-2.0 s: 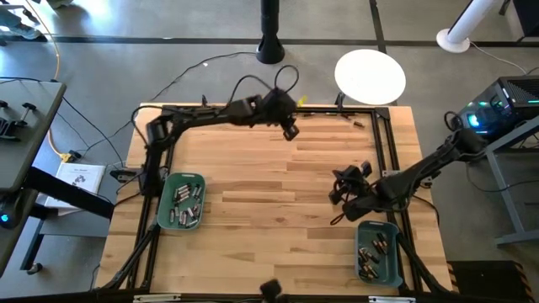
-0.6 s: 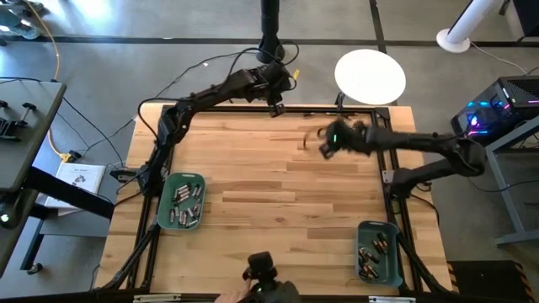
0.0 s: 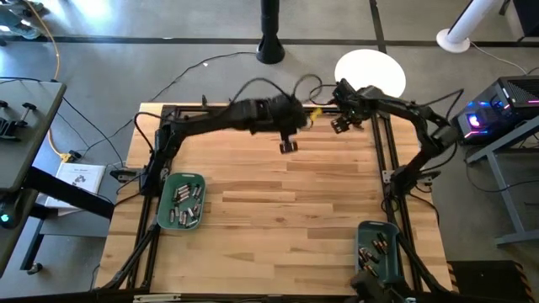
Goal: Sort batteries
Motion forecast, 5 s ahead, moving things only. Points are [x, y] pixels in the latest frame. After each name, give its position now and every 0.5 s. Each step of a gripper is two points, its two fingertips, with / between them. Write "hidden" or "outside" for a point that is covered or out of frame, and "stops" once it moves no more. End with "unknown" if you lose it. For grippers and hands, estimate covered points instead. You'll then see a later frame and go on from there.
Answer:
blue-gray plastic bin: [378, 253] [378, 253] [378, 253] [378, 253] [378, 253] [373, 242] [367, 231] [350, 202] [344, 186] stops
robot's left gripper: [295, 120]/[296, 121] [280, 158]/[280, 158] [250, 175]/[250, 176] [244, 178]/[244, 178] stops
robot's right gripper: [346, 127]/[358, 121] [350, 125]/[363, 122] [353, 130]/[362, 125] [360, 194]/[366, 186] [359, 239]/[367, 232] [352, 246]/[359, 241] [345, 232]/[345, 232] [329, 204]/[329, 204] [319, 184]/[324, 181] [325, 156]/[334, 149] [347, 126]/[358, 124]

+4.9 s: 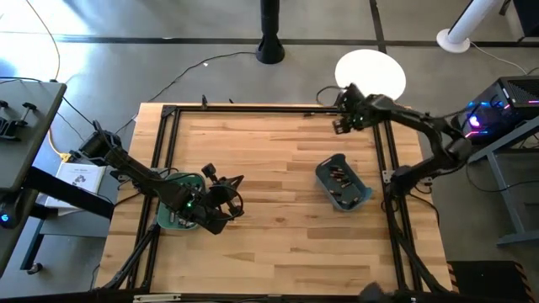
black and copper battery: [358, 127] [358, 127] [358, 127] [358, 127] [359, 128] [353, 131] [345, 136] [340, 151] hidden hidden hidden
robot's right gripper: [344, 129]/[354, 127] [344, 121]/[355, 118] [350, 125]/[358, 121] [351, 130]/[359, 125] [354, 132]/[360, 127] [355, 132]/[355, 131] [345, 116]/[346, 115] [335, 150]/[336, 149] [341, 193]/[342, 192] [343, 194]/[343, 193] [339, 190]/[344, 183]

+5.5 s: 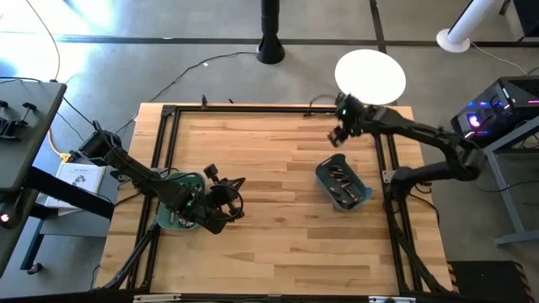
black and copper battery: hidden hidden hidden hidden [345, 147] hidden hidden [345, 194] stops
robot's left gripper: [245, 178]/[245, 178] [245, 178]/[245, 178] [245, 178]/[245, 178] [246, 178]/[246, 178] [246, 178]/[246, 178] [246, 178]/[246, 179] [248, 178]/[249, 178] [249, 177]/[249, 177] [250, 178]/[250, 178] [250, 161]/[250, 161] [253, 147]/[253, 148]
robot's right gripper: [336, 134]/[344, 128] [340, 123]/[350, 118] [341, 125]/[349, 120] [346, 124]/[347, 124] [347, 133]/[347, 133] [350, 192]/[351, 191] [347, 197]/[349, 195] [344, 165]/[351, 158] [344, 120]/[355, 115] stops

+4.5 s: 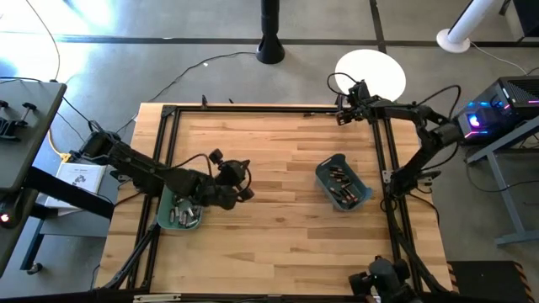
black and copper battery: hidden hidden hidden hidden hidden [344, 130] [346, 149] [353, 159] hidden hidden hidden
robot's left gripper: [250, 161]/[250, 161] [253, 147]/[253, 148] [253, 142]/[253, 142] [253, 137]/[253, 137] [256, 139]/[256, 139] stops
robot's right gripper: [346, 116]/[356, 113] [343, 116]/[353, 113] [344, 121]/[354, 118] [345, 116]/[355, 112] [351, 117]/[352, 117] [345, 116]/[345, 116] [345, 143]/[351, 137] [343, 152]/[349, 145] [344, 144]/[351, 137] [363, 169]/[367, 160] [371, 174]/[373, 164]

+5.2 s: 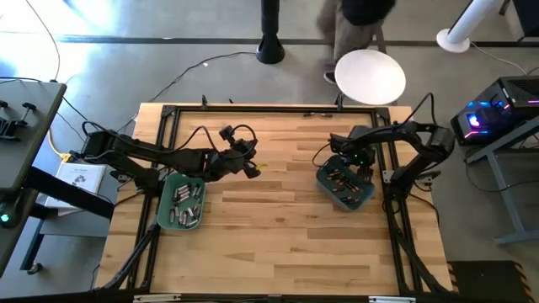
black and copper battery: hidden [358, 170] [355, 158] hidden hidden [339, 180] stops
black and copper battery: [326, 115] [326, 115] [326, 115] [326, 115] [326, 115] [326, 115] hidden hidden hidden [324, 132] [326, 134]
robot's right gripper: [369, 173]/[370, 164] [363, 163]/[364, 162] [361, 147]/[361, 147] [349, 194]/[349, 193] [343, 196]/[345, 193] [347, 178]/[350, 171] [321, 132]/[326, 124] [319, 115]/[327, 109] [330, 115]/[330, 115] [326, 126]/[326, 125] [329, 136]/[332, 129]

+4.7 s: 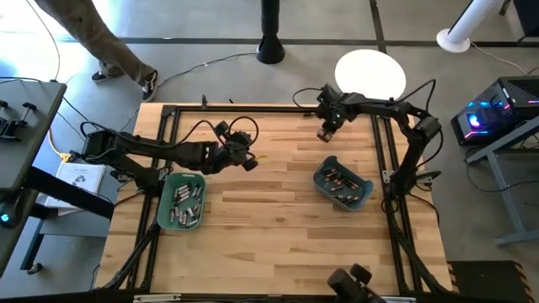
black and copper battery: [324, 132] [328, 136] [331, 139] [337, 146] hidden hidden hidden [344, 192] stops
robot's right gripper: [326, 129]/[328, 127] [331, 142]/[332, 134] [331, 140]/[332, 138] [337, 132]/[338, 132] [343, 177]/[344, 177] [355, 204]/[356, 203] [351, 199]/[355, 193] [314, 140]/[318, 133] [306, 119]/[307, 119] [308, 116]/[308, 116] [307, 114]/[307, 114]

